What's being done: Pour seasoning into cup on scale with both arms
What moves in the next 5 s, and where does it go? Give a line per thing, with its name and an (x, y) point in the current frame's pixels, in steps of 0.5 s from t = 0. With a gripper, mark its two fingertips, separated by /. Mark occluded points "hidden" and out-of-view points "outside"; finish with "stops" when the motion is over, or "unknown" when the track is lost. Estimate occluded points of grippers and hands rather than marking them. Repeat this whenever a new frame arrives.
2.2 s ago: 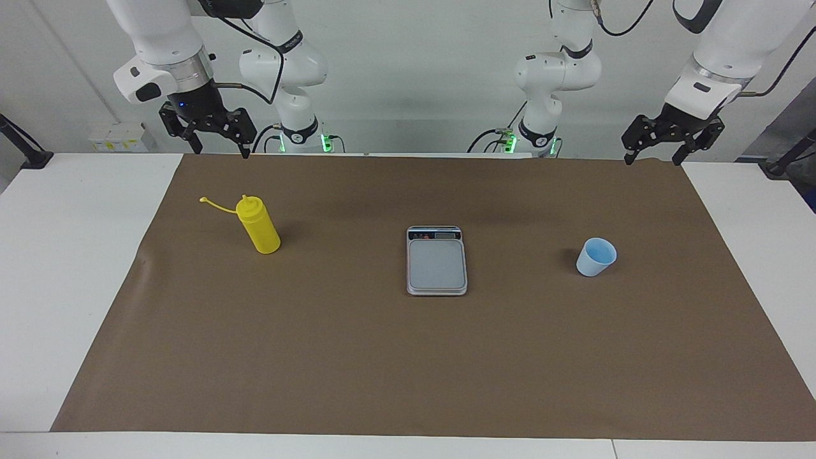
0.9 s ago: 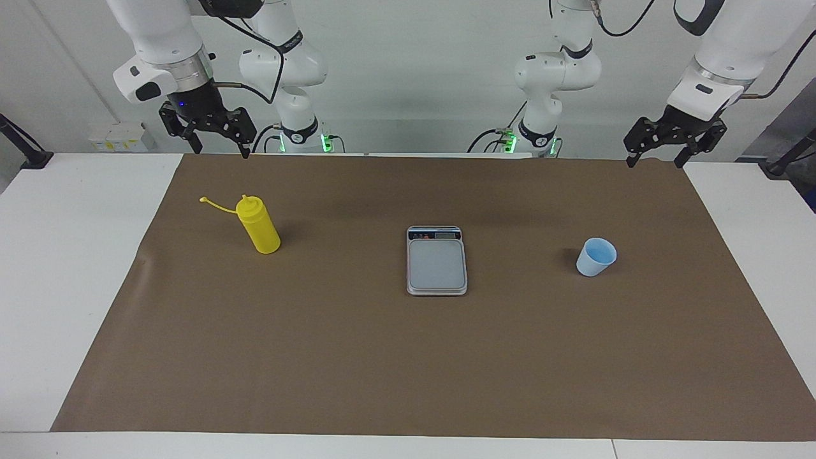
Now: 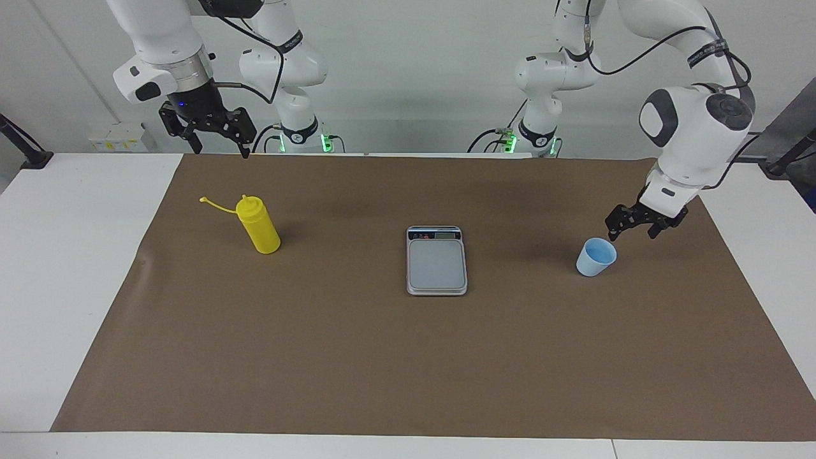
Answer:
light blue cup: (595, 256) (595, 256) (595, 256) (596, 257) (604, 253) (567, 240) (495, 232) (450, 240) (439, 247) stops
robot's left gripper: (615, 237)/(652, 234) (610, 249)/(644, 245) (600, 259)/(632, 254) (603, 260)/(617, 258) (622, 253)/(623, 253) (593, 239)/(595, 239) (495, 229)/(497, 229) (464, 241)/(466, 241) (448, 246)/(450, 246) (450, 247)/(451, 247) (443, 249)/(466, 247)

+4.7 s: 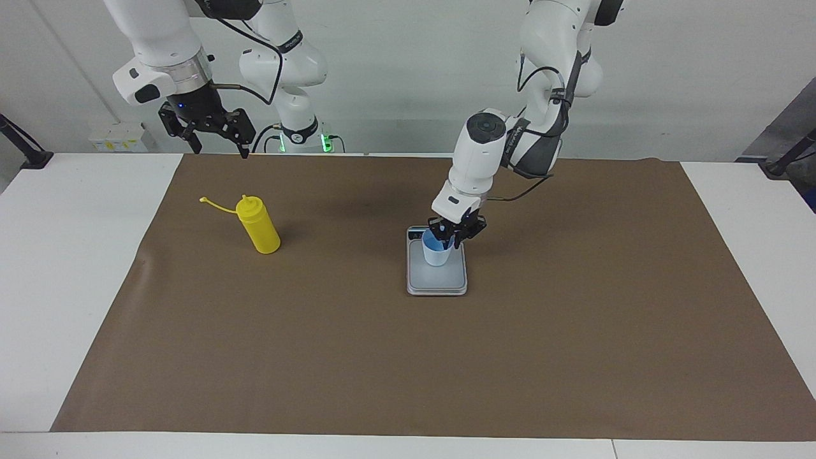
robot's left gripper: (446, 248)/(454, 247) (464, 242)/(500, 240) (535, 223)/(576, 224) (590, 201)/(633, 204) (610, 177)/(655, 182) (616, 172)/(662, 177) (613, 171)/(659, 176) (619, 169)/(665, 173) (614, 167)/(660, 172) (620, 167)/(666, 171) (621, 166)/(666, 171)
robot's right gripper: (200, 150)/(244, 154) (199, 150)/(243, 155) (186, 151)/(230, 155) (168, 164)/(212, 161) (170, 190)/(208, 176) (190, 204)/(223, 184) (207, 212)/(236, 190) (221, 229)/(247, 205) (240, 234)/(263, 208) (257, 246)/(278, 220) (257, 249)/(279, 222)

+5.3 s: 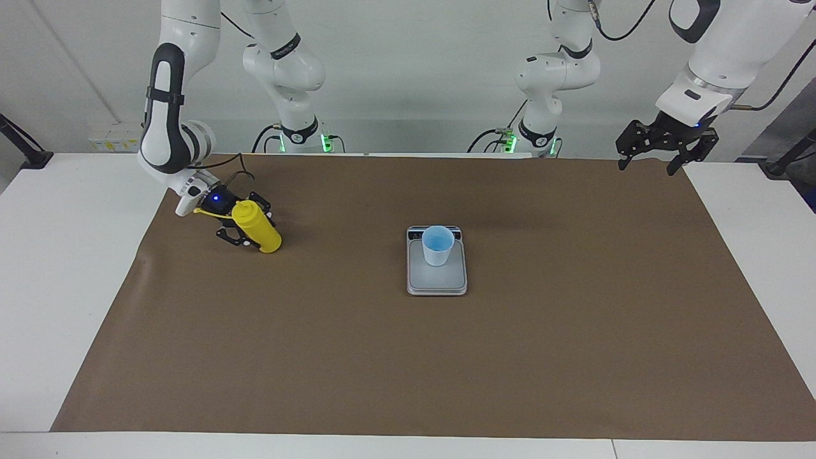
yellow squeeze bottle: (256, 226) (254, 228) (264, 233) (289, 235) (322, 235) (351, 235) (372, 235) (375, 238) (373, 241) (374, 245) (375, 248)
robot's right gripper: (261, 248)/(277, 228) (260, 249)/(274, 232) (270, 254)/(284, 236) (294, 258)/(309, 239) (322, 259)/(338, 242) (356, 256)/(372, 240) (366, 258)/(381, 242) (363, 261)/(375, 246) (359, 262)/(367, 248) (356, 269)/(361, 255) (362, 270)/(363, 257)

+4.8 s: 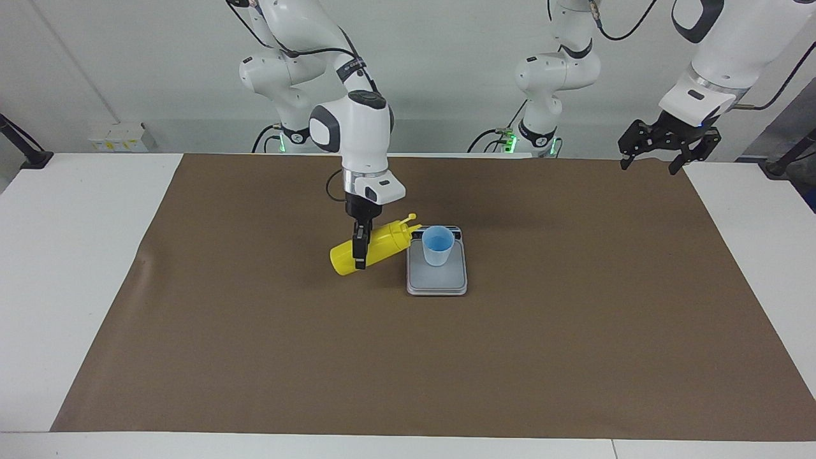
yellow squeeze bottle: (375, 247) (376, 250) (378, 254) (386, 258) (387, 259) (390, 258) (389, 258) (389, 255) (386, 245) (373, 236) (347, 231)
robot's right gripper: (361, 268)/(363, 255) (363, 271)/(362, 258) (359, 277)/(357, 264) (375, 277)/(370, 265) (377, 278)/(369, 267) (381, 275)/(372, 265) (381, 275)/(371, 266) (381, 273)/(371, 264) (372, 262)/(369, 252) (355, 254)/(358, 243) (330, 247)/(342, 234)

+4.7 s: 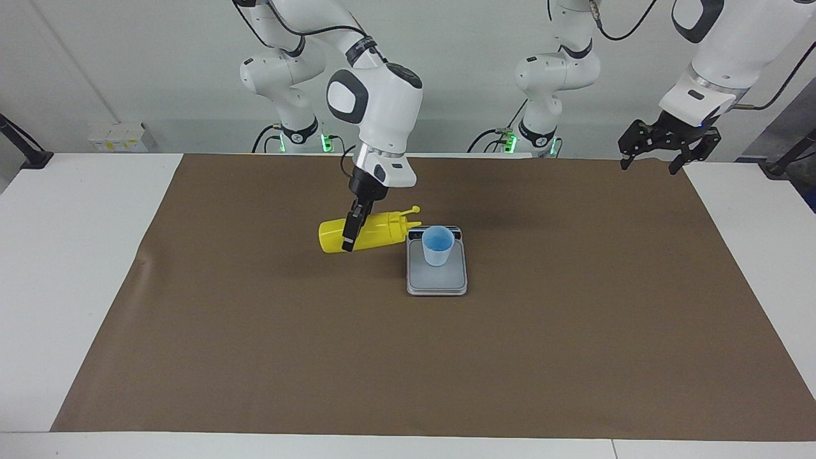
yellow squeeze bottle: (365, 232) (330, 230) (299, 232) (259, 236) (253, 247) (249, 258) (250, 261) stops
robot's right gripper: (347, 249)/(354, 238) (311, 248)/(327, 235) (287, 253)/(305, 237) (257, 259)/(275, 241) (244, 266)/(261, 249) (252, 283)/(270, 266) (253, 285)/(269, 269) (255, 286)/(271, 269) (255, 286)/(271, 270) (253, 287)/(272, 268) (245, 288)/(272, 263)

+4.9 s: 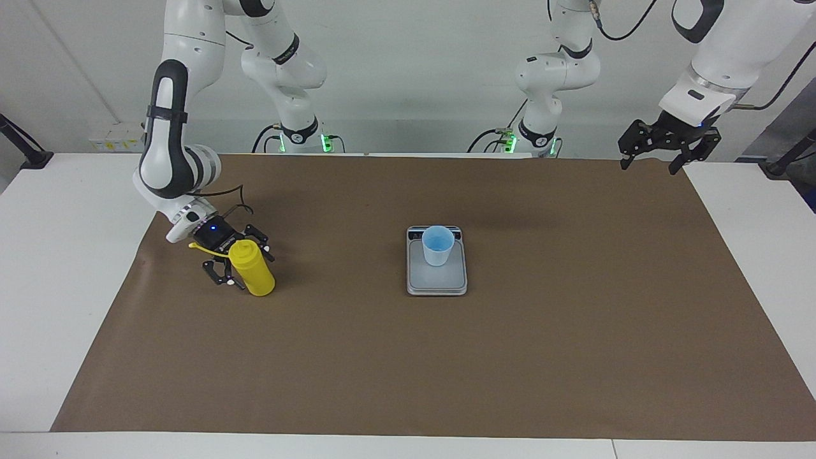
robot's right gripper: (246, 288)/(273, 263) (239, 287)/(266, 262) (229, 281)/(254, 256) (212, 272)/(237, 247) (193, 256)/(221, 231) (186, 241)/(220, 217) (203, 203)/(245, 187) (205, 185)/(250, 181) (195, 164)/(243, 165) stops

